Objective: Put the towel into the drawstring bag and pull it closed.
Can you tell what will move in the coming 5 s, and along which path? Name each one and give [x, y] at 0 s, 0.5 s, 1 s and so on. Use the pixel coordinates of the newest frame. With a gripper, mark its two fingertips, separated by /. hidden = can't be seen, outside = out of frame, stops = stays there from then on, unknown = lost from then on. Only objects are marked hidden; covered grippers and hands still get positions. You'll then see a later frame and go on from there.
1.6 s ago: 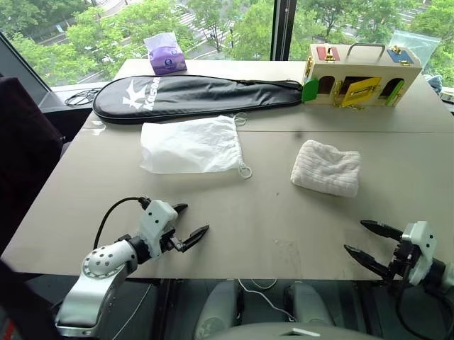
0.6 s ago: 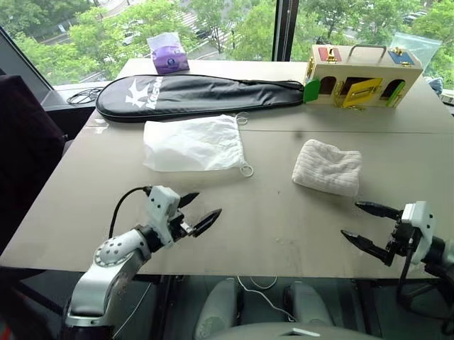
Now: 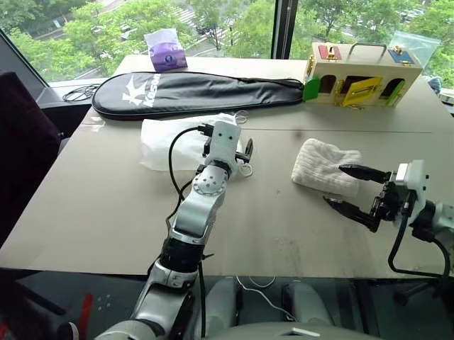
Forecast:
white drawstring bag: [192, 143] [193, 142] [190, 142] [174, 145] [157, 147] [188, 124] [210, 110] [206, 121] [196, 142] [201, 153] [201, 153]
left gripper: [216, 135]/[251, 138] [220, 132]/[252, 140] [221, 131]/[248, 143] [212, 141]/[226, 147] [202, 150]/[205, 152] [210, 134]/[213, 135] [218, 119]/[222, 122] [213, 137]/[218, 139] [201, 165]/[209, 172] [203, 166]/[221, 187] [219, 161]/[237, 181]
right gripper: [338, 167]/[323, 197] [338, 169]/[322, 199] [337, 170]/[321, 200] [337, 170]/[321, 200] [336, 169]/[321, 199] [334, 165]/[318, 195] [329, 162]/[313, 189] [335, 155]/[320, 186] [323, 166]/[305, 195] [300, 177]/[283, 204] [295, 183]/[278, 210]

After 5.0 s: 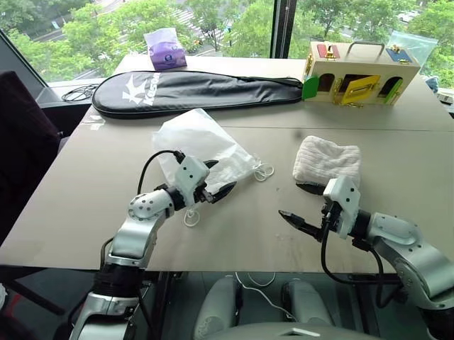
white drawstring bag: [201, 153] [194, 153] [187, 152] [181, 155] [185, 151] [200, 140] [205, 138] [205, 138] [208, 138] [212, 135] [230, 131]
folded cream towel: [326, 163] [326, 163] [326, 163] [326, 163] [326, 163] [326, 163] [326, 160] [327, 145] [316, 136] [274, 106] [255, 156]
left gripper: [219, 161]/[237, 181] [220, 169]/[231, 180] [221, 177]/[224, 179] [218, 175]/[221, 177] [216, 158]/[219, 159] [218, 130]/[222, 133] [218, 119]/[222, 122] [217, 118]/[220, 121] [220, 116]/[223, 119] [223, 107]/[226, 109] [230, 104]/[233, 106]
right gripper: [295, 183]/[278, 210] [297, 185]/[280, 211] [299, 186]/[281, 212] [299, 185]/[281, 211] [302, 176]/[284, 203] [313, 164]/[298, 193] [329, 155]/[318, 184] [339, 134]/[326, 159] [322, 137]/[319, 143] [290, 111]/[286, 122] [272, 157]/[270, 161]

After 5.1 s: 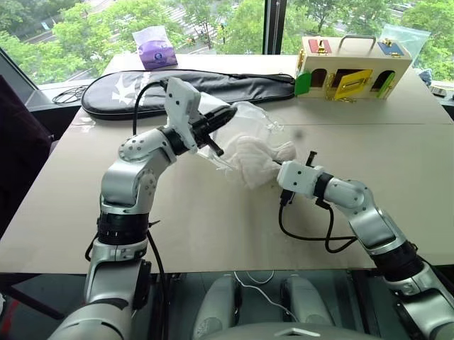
white drawstring bag: [231, 131] [226, 135] [228, 135] [237, 135] [229, 134] [225, 140] [233, 151] [236, 154] [237, 155] stops
folded cream towel: [256, 160] [255, 168] [266, 167] [275, 153] [245, 143] [232, 147] [235, 158] [239, 161] [242, 162] stops
left gripper: [234, 106]/[238, 108] [249, 126]/[253, 128] [256, 141]/[260, 143] [256, 147]/[259, 148] [262, 144]/[265, 146] [262, 141]/[266, 143] [260, 138]/[263, 141] [256, 136]/[258, 139] stops
right gripper: [273, 160]/[272, 165] [260, 165]/[258, 169] [266, 162]/[263, 165] [274, 150]/[272, 152] [247, 144]/[245, 147] [243, 151]/[240, 154] [247, 158]/[245, 161] [262, 157]/[260, 160] [300, 157]/[293, 162] [317, 146]/[303, 155] [314, 140]/[300, 147]

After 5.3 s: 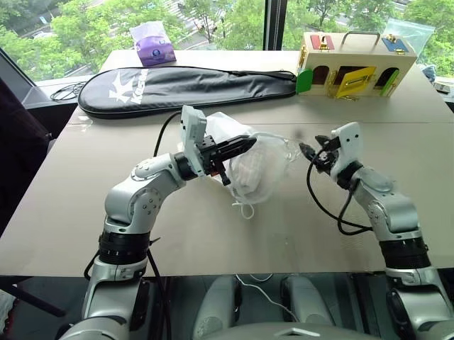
white drawstring bag: [240, 155] [244, 152] [246, 149] [245, 149] [245, 149] [245, 144] [251, 147] [252, 147] [251, 146] stops
folded cream towel: [245, 164] [250, 163] [252, 162] [250, 162] [250, 162] [250, 159] [257, 160] hidden hidden hidden hidden
left gripper: [254, 137]/[257, 139] [253, 140]/[256, 142] [252, 143]/[255, 145] [251, 144]/[254, 147] [250, 144]/[253, 147] [250, 144]/[253, 147] [259, 130]/[266, 137] [265, 129]/[277, 150] [271, 169]/[280, 198] [275, 189]/[284, 218] [272, 190]/[277, 205]
right gripper: [315, 137]/[299, 144] [318, 132]/[299, 140] [305, 163]/[289, 176] [333, 144]/[318, 153] [308, 144]/[294, 154] [311, 125]/[307, 127] [327, 135]/[324, 137] [324, 139]/[321, 141] [324, 142]/[321, 145] stops

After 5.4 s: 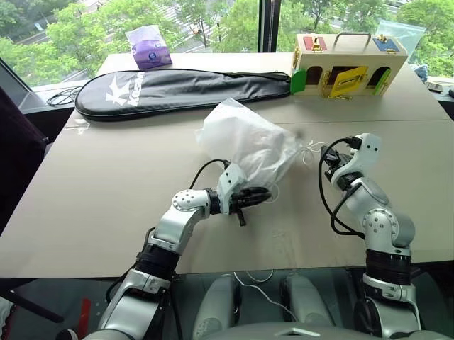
white drawstring bag: [248, 142] [248, 143] [249, 143] [249, 143] [250, 147] [253, 152] [255, 136] [258, 123] [259, 120] [262, 119] [276, 134]
left gripper: [269, 191]/[272, 195] [267, 191]/[269, 198] [264, 187]/[269, 208] [262, 191]/[265, 215] [259, 199]/[259, 216] [258, 204]/[258, 209] [243, 157]/[245, 160] [184, 119]/[188, 120] [152, 113]/[157, 113] [150, 114]/[155, 115] [223, 188]/[238, 210]
right gripper: [324, 146]/[321, 148] [324, 146]/[321, 148] [324, 146]/[321, 148] [323, 146]/[321, 148] [323, 146]/[321, 148] [323, 146]/[321, 148] [334, 143]/[331, 145] [340, 138]/[338, 140] [345, 132]/[342, 134] [346, 128]/[343, 131] [362, 132]/[359, 135]

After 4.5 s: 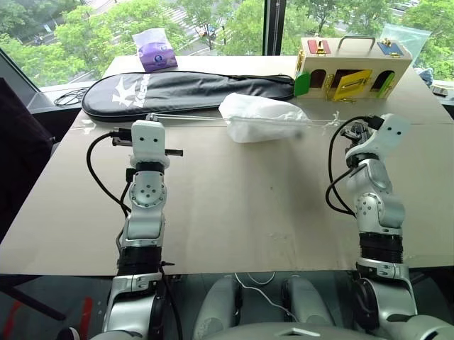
white drawstring bag: [262, 119] [276, 134] [278, 134] [275, 133] [275, 133] [260, 127] [252, 127] [244, 124] [232, 125] [221, 127] [221, 129]
left gripper: [150, 114]/[155, 115] [223, 188]/[238, 210] [232, 164]/[248, 188] [270, 140]/[288, 167] [260, 137]/[280, 162] [203, 127]/[235, 145] [182, 129]/[217, 143] [165, 121]/[204, 131] [149, 115]/[190, 126] [142, 113]/[184, 124] [151, 112]/[193, 127]
right gripper: [346, 128]/[343, 131] [362, 132]/[359, 135] [357, 133]/[353, 136] [353, 129]/[349, 132] [349, 132]/[345, 135] [338, 136]/[335, 139] [329, 138]/[325, 141] [322, 139]/[319, 142] [306, 152]/[297, 161] [288, 157]/[272, 171] [262, 135]/[245, 154]

